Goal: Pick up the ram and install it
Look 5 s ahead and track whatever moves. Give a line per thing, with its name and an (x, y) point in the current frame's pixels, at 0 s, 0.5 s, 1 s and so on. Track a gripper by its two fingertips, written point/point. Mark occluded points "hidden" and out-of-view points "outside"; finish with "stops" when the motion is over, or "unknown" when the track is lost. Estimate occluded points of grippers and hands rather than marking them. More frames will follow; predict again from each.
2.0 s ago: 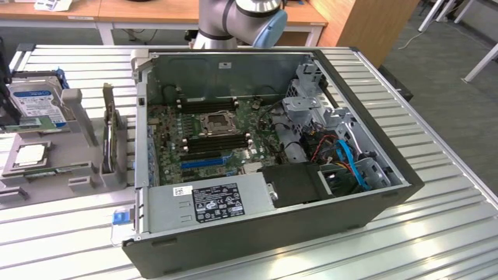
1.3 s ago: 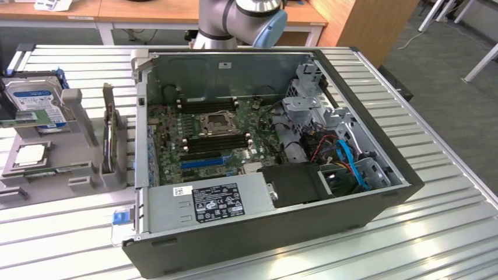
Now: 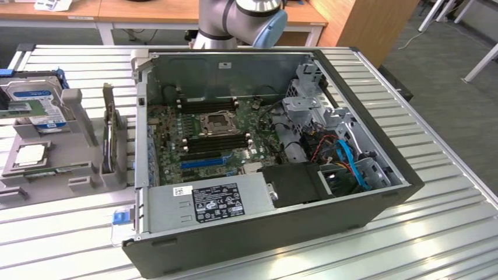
green RAM stick: (0, 110) (0, 110) (2, 110) (7, 110) (12, 110) (17, 109) (22, 109) (28, 108) (36, 108) (44, 107) (50, 107)
black robot gripper: (0, 110)/(2, 107) (0, 110)/(2, 107) (3, 110)/(4, 107) (9, 110)/(11, 107) (16, 109)/(18, 106) (23, 109)/(24, 105) (30, 108)/(31, 105) (39, 107)/(40, 104) (48, 107)/(50, 104) (58, 106)/(59, 103) (67, 106)/(68, 103)

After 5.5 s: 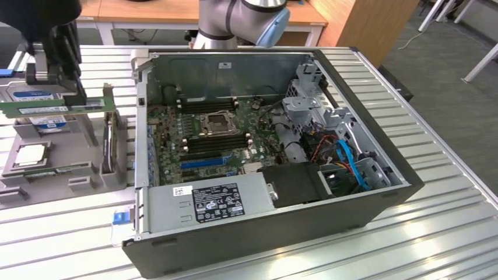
green RAM stick: (57, 107) (65, 107) (74, 106) (83, 105) (91, 104) (100, 104) (108, 104) (117, 103) (127, 103) (138, 102) (148, 101)
black robot gripper: (75, 105)/(77, 102) (84, 105)/(86, 102) (93, 104)/(94, 101) (101, 104)/(103, 101) (110, 104)/(111, 100) (119, 103)/(120, 100) (128, 103)/(129, 99) (137, 102)/(138, 99) (146, 101)/(147, 98) (156, 101)/(157, 98) (167, 101)/(168, 97)

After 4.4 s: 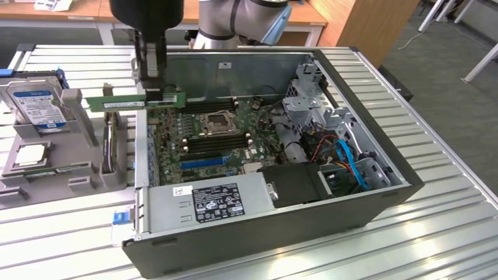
green RAM stick: (136, 102) (146, 101) (157, 101) (168, 100) (181, 99) (189, 99) (198, 98) (205, 98) (208, 98) (211, 98) (214, 97)
black robot gripper: (154, 101)/(155, 98) (165, 101)/(166, 98) (175, 100)/(176, 97) (186, 99)/(187, 96) (199, 99)/(200, 95) (207, 98)/(208, 95) (216, 98)/(216, 94) (224, 97)/(224, 94) (227, 97)/(227, 94) (230, 97)/(230, 94) (232, 97)/(232, 94)

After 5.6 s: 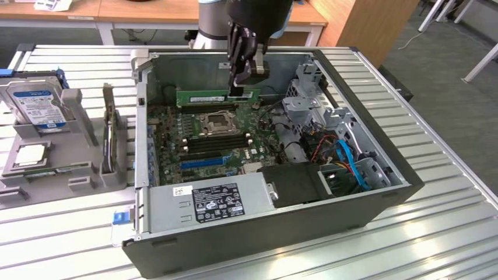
black robot gripper: (236, 96)/(236, 93) (237, 96)/(237, 93) (238, 96)/(238, 93) (237, 95)/(237, 92) (236, 94)/(236, 90) (235, 92)/(235, 89) (234, 90)/(234, 87) (234, 88)/(234, 85) stops

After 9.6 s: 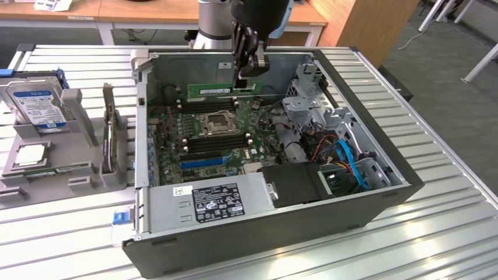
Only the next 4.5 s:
green RAM stick: (224, 90) (223, 93) (223, 96) (223, 98) (223, 99) (223, 100) (223, 101) (223, 102) stops
black robot gripper: (240, 88)/(240, 85) (240, 91)/(240, 88) (239, 94)/(239, 91) (239, 96)/(239, 93) (239, 97)/(239, 94) (239, 98)/(239, 95) (239, 100)/(239, 97) (239, 101)/(239, 98) stops

